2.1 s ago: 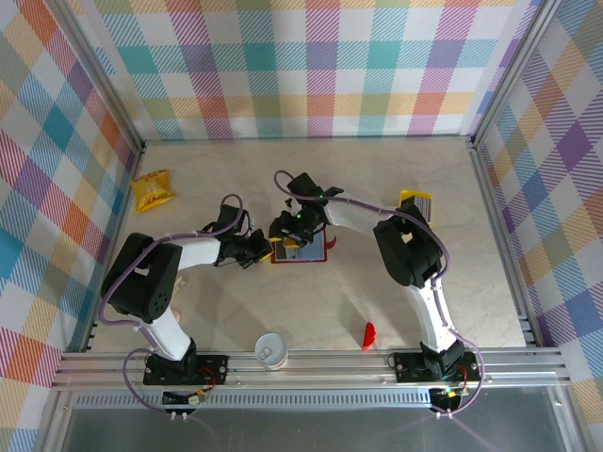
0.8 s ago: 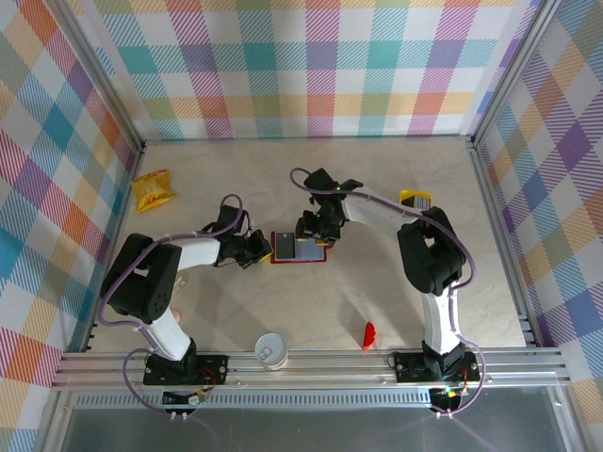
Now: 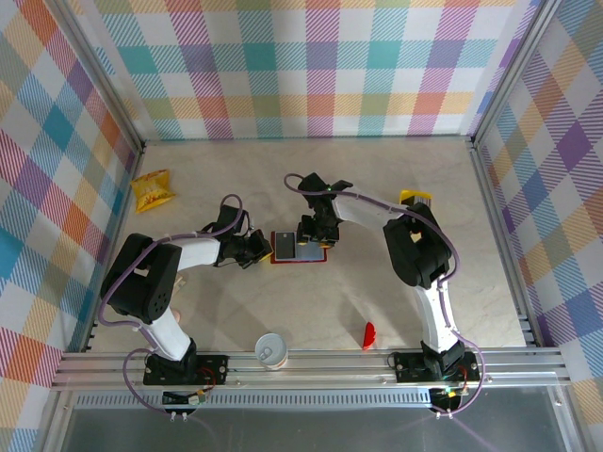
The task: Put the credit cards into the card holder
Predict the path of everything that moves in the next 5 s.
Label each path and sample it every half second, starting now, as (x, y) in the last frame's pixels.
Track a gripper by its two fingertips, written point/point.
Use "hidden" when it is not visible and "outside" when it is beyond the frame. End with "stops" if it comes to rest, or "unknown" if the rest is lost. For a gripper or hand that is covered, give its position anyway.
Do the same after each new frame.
robot's left gripper: (270, 252)/(270, 251) (270, 252)/(270, 251) (270, 252)/(270, 251) (270, 252)/(270, 251) (268, 249)/(269, 248) (259, 244)/(260, 243) (259, 245)/(260, 244) (261, 230)/(265, 227) (289, 221)/(302, 211) (295, 224)/(311, 210) (297, 221)/(313, 207)
robot's right gripper: (305, 244)/(320, 245) (301, 242)/(316, 243) (296, 240)/(311, 241) (288, 238)/(301, 239) (278, 233)/(291, 236) (273, 238)/(285, 242) (271, 238)/(283, 241) (313, 195)/(325, 201) (407, 206)/(422, 215) (414, 213)/(432, 215) (410, 207)/(429, 206)

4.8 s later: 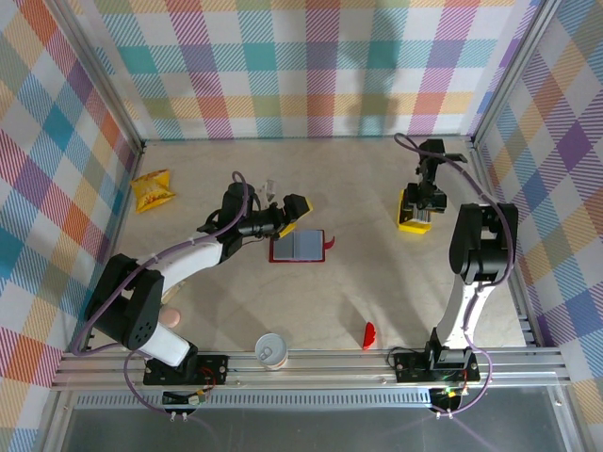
black credit card: (406, 210) (406, 210) (406, 210) (410, 209) (409, 201) (409, 187) (407, 178) (394, 185) (374, 192) (365, 196) (358, 199)
yellow tray of cards: (415, 212) (415, 212) (415, 212) (418, 212) (425, 212) (430, 212) stops
robot's left gripper: (296, 222)/(312, 209) (297, 221)/(313, 207) (296, 223)/(313, 209) (294, 222)/(311, 210) (294, 222)/(312, 210) (294, 223)/(312, 211) (285, 216)/(302, 206) (279, 224)/(291, 217) (277, 233)/(282, 224) (281, 235)/(286, 227) (301, 226)/(301, 218)
robot's right gripper: (411, 210)/(431, 210) (407, 209)/(427, 206) (413, 209)/(430, 205) (418, 206)/(424, 204) (420, 203)/(422, 203) (420, 201)/(420, 201) (424, 175)/(424, 175) (397, 191)/(397, 191) (381, 196)/(381, 196) (379, 198)/(379, 198) (366, 200)/(366, 200)

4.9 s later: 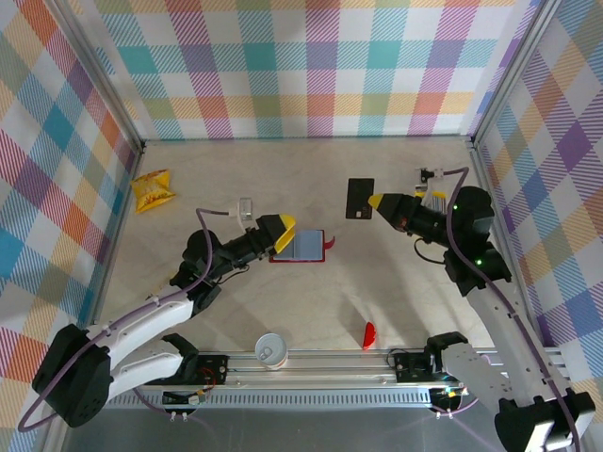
black credit card: (360, 199) (349, 199) (338, 200) (331, 202) (331, 205) (330, 208) (330, 212) (331, 217) (331, 222) (329, 230) (323, 239)
robot's left gripper: (293, 230)/(295, 221) (320, 223)/(319, 217) (330, 222)/(329, 220) (326, 221)/(326, 221) (329, 226)/(329, 226) (328, 229)/(328, 229) (324, 229)/(324, 229) (324, 229)/(324, 229) (312, 230)/(313, 226) (261, 239)/(271, 224) (265, 246)/(274, 229)
robot's right gripper: (371, 199)/(371, 199) (353, 202)/(353, 202) (346, 203)/(346, 203) (343, 203)/(348, 205) (335, 205)/(337, 206) (339, 202)/(343, 204) (340, 206)/(342, 210) (340, 212)/(340, 213) (340, 215)/(340, 215) (337, 233)/(337, 233) (333, 240)/(333, 240)

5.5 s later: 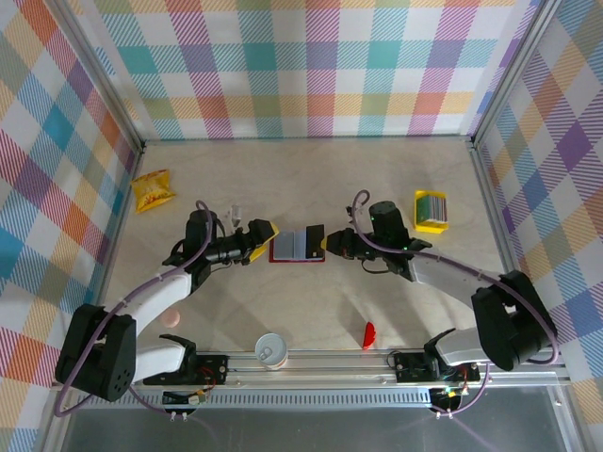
black credit card: (315, 241) (309, 240) (304, 238) (300, 238) (300, 240) (300, 242) stops
robot's left gripper: (265, 245)/(277, 231) (270, 247)/(282, 236) (271, 246)/(284, 235) (270, 249)/(284, 239) stops
robot's right gripper: (323, 244)/(323, 244) (316, 242)/(316, 242) (308, 241)/(308, 241) (306, 240)/(306, 240) (308, 243)/(308, 243) (308, 243)/(308, 243) stops

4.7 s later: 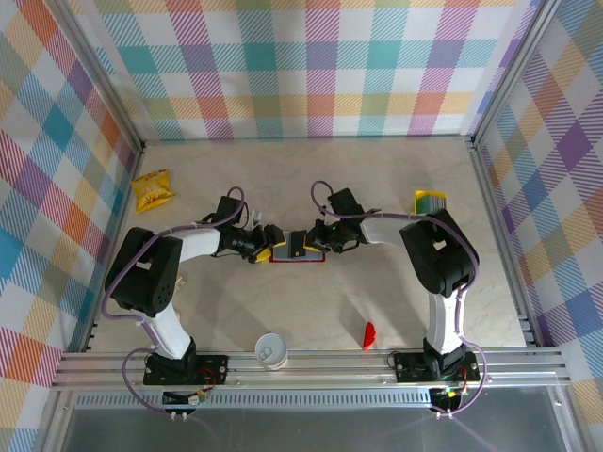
robot's right gripper: (306, 247)/(306, 247) (303, 247)/(303, 247) (297, 248)/(301, 249) (302, 238)/(310, 241) (296, 242)/(304, 243) (296, 245)/(304, 246) (294, 246)/(301, 247) (289, 245)/(297, 246) (287, 245)/(294, 247) (285, 245)/(291, 246) (294, 231)/(303, 233)

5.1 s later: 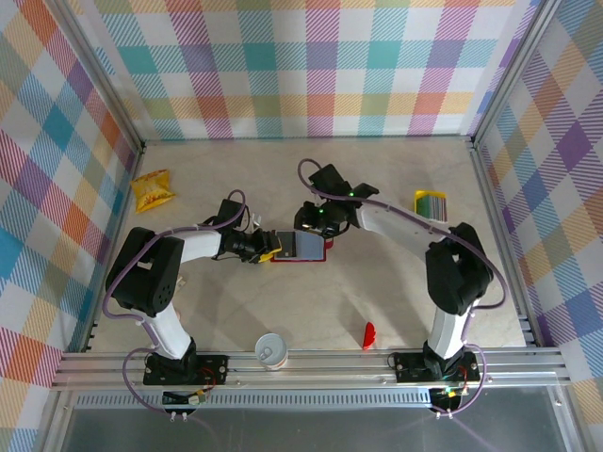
robot's right gripper: (299, 228)/(309, 230) (292, 240)/(301, 242) (289, 244)/(299, 245) (286, 244)/(296, 245) (286, 244)/(296, 245) (287, 244)/(298, 246) (309, 237)/(320, 239) (309, 246)/(322, 247) (307, 245)/(320, 246) (300, 245)/(313, 247) (303, 240)/(316, 242)

